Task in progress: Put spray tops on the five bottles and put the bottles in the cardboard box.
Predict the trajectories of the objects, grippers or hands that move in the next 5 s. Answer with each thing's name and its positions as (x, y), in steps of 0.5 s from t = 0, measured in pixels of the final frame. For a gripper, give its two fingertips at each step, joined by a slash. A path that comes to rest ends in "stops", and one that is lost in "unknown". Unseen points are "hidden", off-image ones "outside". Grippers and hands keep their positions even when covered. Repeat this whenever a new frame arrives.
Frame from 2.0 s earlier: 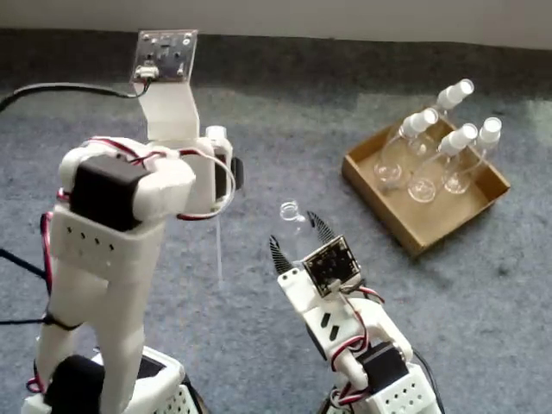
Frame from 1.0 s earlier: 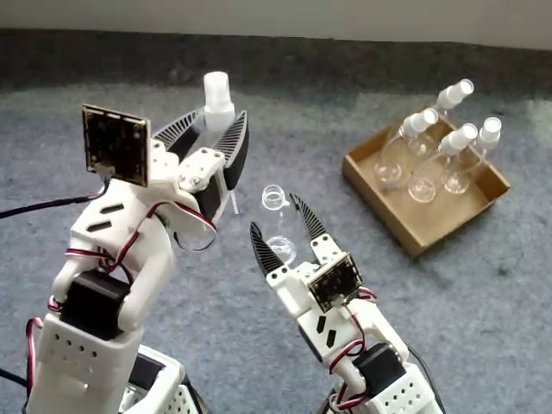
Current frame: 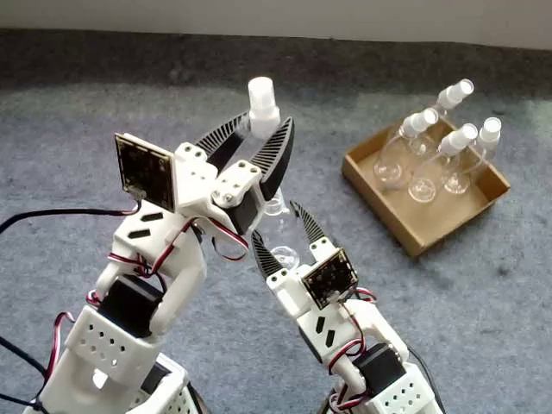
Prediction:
white spray top with tube: (267, 123) (273, 120) (254, 111) (271, 157) (273, 193) (276, 198) (276, 199) (276, 199) (281, 197) (285, 195) (285, 195)
clear plastic bottle: (279, 233) (279, 233) (279, 233) (279, 233) (280, 234) (283, 236) (284, 236) (284, 236) (288, 234) stops
left gripper: (249, 111)/(291, 117) (255, 106)/(298, 113) (235, 99)/(280, 103) (255, 144)/(292, 153) (260, 183)/(293, 193) (261, 193)/(288, 204) (254, 202)/(281, 213) (214, 207)/(236, 215) (180, 215)/(195, 219) (189, 214)/(201, 215) (217, 217)/(229, 220)
right gripper: (254, 230)/(291, 201) (254, 231)/(293, 202) (254, 229)/(291, 201) (254, 229)/(291, 201) (255, 230)/(292, 202) (257, 231)/(292, 204) (257, 231)/(293, 204) (257, 230)/(293, 204) (262, 228)/(299, 201) (266, 226)/(304, 200) (266, 226)/(304, 200)

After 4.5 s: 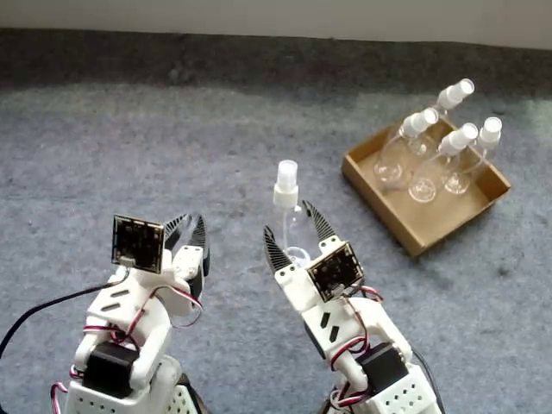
white spray top with tube: (285, 195) (285, 195) (285, 195) (286, 195) (286, 195) (287, 193) (293, 191) (303, 189) (306, 187) (309, 186) (311, 185)
clear plastic bottle: (292, 232) (292, 232) (292, 232) (292, 232) (292, 232) (292, 230) (296, 227) (306, 226) (309, 225) (312, 224) (314, 223)
left gripper: (189, 214)/(201, 215) (217, 217)/(229, 220) (233, 243)/(245, 246) (267, 273)/(277, 281) (282, 279)/(293, 292) (284, 274)/(296, 288) (271, 262)/(283, 275) (238, 252)/(249, 256) (207, 267)/(218, 270) (177, 282)/(188, 283) (159, 291)/(169, 292)
right gripper: (266, 226)/(304, 200) (266, 226)/(304, 200) (266, 226)/(304, 200) (266, 226)/(304, 200) (266, 226)/(304, 200) (266, 224)/(304, 198) (271, 220)/(310, 196) (281, 217)/(321, 195) (284, 216)/(324, 194) (286, 215)/(327, 194) (288, 215)/(329, 193)

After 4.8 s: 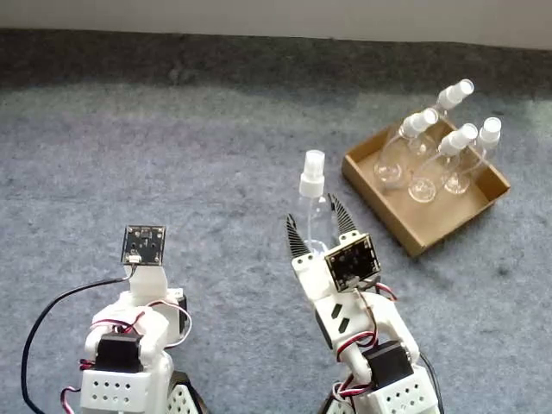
white spray top with tube: (311, 185) (311, 185) (311, 185) (311, 185) (311, 185) (311, 185) (311, 185) (311, 185) (305, 188) (297, 190) (291, 190)
clear plastic bottle: (314, 223) (314, 223) (314, 223) (314, 223) (314, 223) (314, 223) (314, 223) (314, 223) (308, 225) (301, 228) (294, 227)
left gripper: (159, 291)/(169, 292) (159, 291)/(169, 292) (159, 291)/(169, 292) (159, 291)/(169, 292) (159, 291)/(169, 292) (159, 291)/(169, 292) (189, 253)/(201, 256) (233, 230)/(244, 233) (256, 242)/(267, 248) (275, 262)/(285, 272) (281, 269)/(291, 281)
right gripper: (288, 215)/(329, 193) (288, 215)/(329, 193) (288, 215)/(329, 193) (288, 215)/(329, 193) (288, 215)/(329, 193) (288, 215)/(329, 193) (288, 215)/(329, 193) (288, 215)/(329, 193) (283, 217)/(323, 195) (276, 220)/(315, 197) (269, 220)/(309, 196)

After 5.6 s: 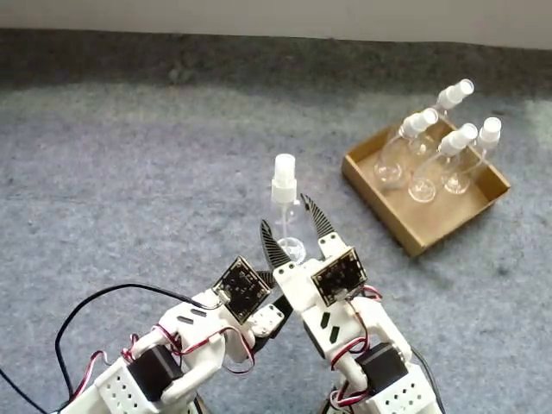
white spray top with tube: (284, 190) (278, 196) (288, 198) (320, 195) (365, 190) (415, 184) (464, 178) (465, 185) (462, 186) (458, 189) (456, 191)
clear plastic bottle: (287, 225) (276, 225) (276, 224) (290, 220) (333, 213) (385, 206) (436, 199) (439, 208) (436, 210) (434, 214) (433, 216)
left gripper: (284, 275)/(295, 288) (277, 260)/(289, 268) (270, 252)/(283, 257) (265, 255)/(276, 261) (254, 250)/(265, 255) (242, 242)/(253, 246) (229, 235)/(240, 238) stops
right gripper: (262, 219)/(301, 193) (255, 221)/(295, 194) (261, 216)/(305, 192) (288, 203)/(340, 188) (333, 194)/(383, 186) (383, 187)/(427, 185) (433, 180)/(472, 184) (432, 187)/(472, 193) (430, 191)/(469, 198) (424, 194)/(465, 203) (422, 199)/(465, 208)

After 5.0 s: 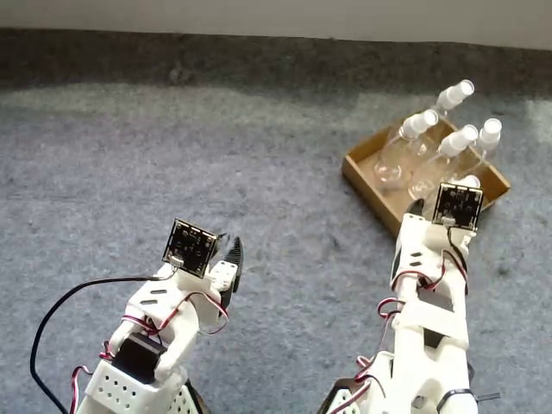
left gripper: (227, 234)/(238, 236) (227, 234)/(238, 236) (227, 234)/(238, 236) (178, 225)/(190, 225) (156, 243)/(167, 242) (169, 282)/(180, 284) (168, 288)/(179, 291) stops
right gripper: (422, 199)/(465, 208) (420, 203)/(480, 218) (430, 196)/(498, 212) (419, 193)/(466, 199) (385, 209)/(403, 209) (366, 232)/(375, 231) (342, 255)/(351, 253) (323, 273)/(331, 269) (350, 259)/(359, 257) (355, 266)/(363, 263) (353, 273)/(361, 271)

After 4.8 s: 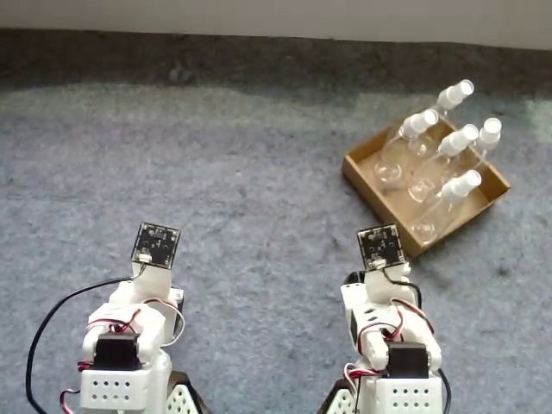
right gripper: (353, 273)/(361, 271) (353, 278)/(361, 276) (352, 293)/(361, 292) (357, 291)/(367, 291) stops

